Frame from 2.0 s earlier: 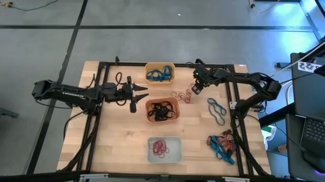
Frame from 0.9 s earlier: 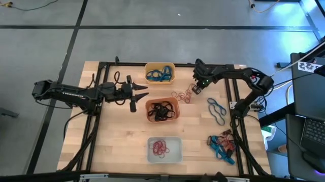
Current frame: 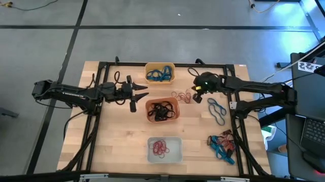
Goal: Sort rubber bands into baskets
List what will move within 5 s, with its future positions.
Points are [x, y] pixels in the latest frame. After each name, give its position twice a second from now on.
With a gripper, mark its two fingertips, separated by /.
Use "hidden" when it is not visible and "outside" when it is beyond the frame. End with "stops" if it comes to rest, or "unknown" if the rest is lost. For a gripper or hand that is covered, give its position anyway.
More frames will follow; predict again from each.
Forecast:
thin red rubber band: [190, 93] [187, 98] [182, 107] [175, 128] [171, 142] [167, 146] [167, 144] stops
thin red rubber band: [186, 97] [186, 99] [189, 105] stops
robot's right gripper: [192, 88]/[192, 88] [188, 91]/[188, 91] [183, 104]/[183, 104] [175, 124]/[175, 124] [170, 140]/[170, 140] [167, 141]/[167, 141] [168, 145]/[167, 141] [174, 132]/[173, 125] [187, 110]/[189, 104] [192, 104]/[195, 99] [189, 106]/[192, 102]

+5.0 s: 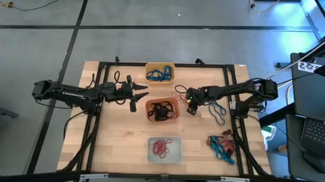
thin red rubber band: [189, 105] [189, 104] [189, 104] [189, 102] [189, 100] [186, 100] [183, 107] [179, 129] [175, 144] [171, 145] [171, 145]
robot's right gripper: [189, 106]/[192, 102] [190, 106]/[192, 102] [190, 105]/[191, 104] [191, 103]/[191, 103] [191, 98]/[191, 98] [189, 93]/[189, 93] [182, 105]/[182, 105] [183, 126]/[183, 125] [175, 142]/[175, 142] [170, 142]/[170, 142] [172, 144]/[170, 137]

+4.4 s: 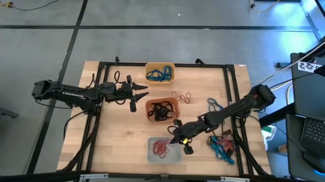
robot's right gripper: [171, 143]/[171, 143] [170, 144]/[169, 139] [175, 136]/[174, 128] [183, 122]/[183, 115] [190, 103]/[192, 97] [191, 97]/[195, 91] [187, 96]/[191, 92] [187, 98]/[191, 95] [189, 98]/[189, 97] stops

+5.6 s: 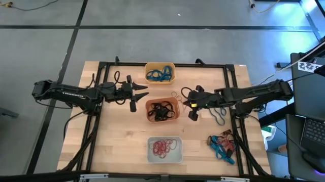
thin red rubber band: [184, 107] [182, 121] [175, 142] [171, 150] [170, 153] stops
robot's right gripper: [184, 104]/[184, 104] [180, 117]/[180, 117] [175, 140]/[175, 140] [171, 147]/[170, 145] [174, 132]/[174, 125] [182, 110]/[184, 104] [187, 97]/[190, 92] [183, 97]/[186, 93] [180, 99]/[183, 94] [181, 98]/[182, 97] [183, 96]/[183, 96]

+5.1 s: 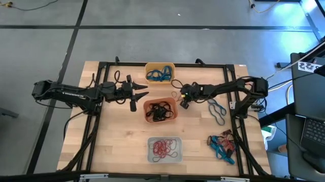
thin red rubber band: [177, 97] [179, 101] [182, 106] [181, 113] [179, 127] [174, 141] [170, 148] stops
robot's right gripper: [184, 96]/[184, 95] [188, 93]/[188, 93] [185, 99]/[185, 99] [181, 108]/[181, 108] [180, 123]/[180, 123] [175, 140]/[175, 140] [172, 149]/[171, 147] [177, 138]/[176, 132] [195, 113]/[197, 109] [207, 112]/[210, 108] [212, 113]/[215, 109]

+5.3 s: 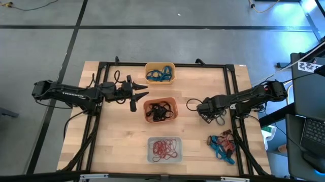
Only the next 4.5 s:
thick blue rubber band: [216, 115] [216, 115] [216, 115] [216, 115] [215, 115] [207, 111] hidden [181, 88] [173, 74] [168, 70]
robot's right gripper: [211, 115]/[217, 109] [212, 116]/[219, 110] [212, 117]/[218, 111] [212, 117]/[215, 114] [212, 114]/[212, 114] [202, 109]/[202, 108] [192, 100]/[192, 100] [180, 87]/[180, 86] [171, 70]/[172, 70] [167, 63]/[167, 63]

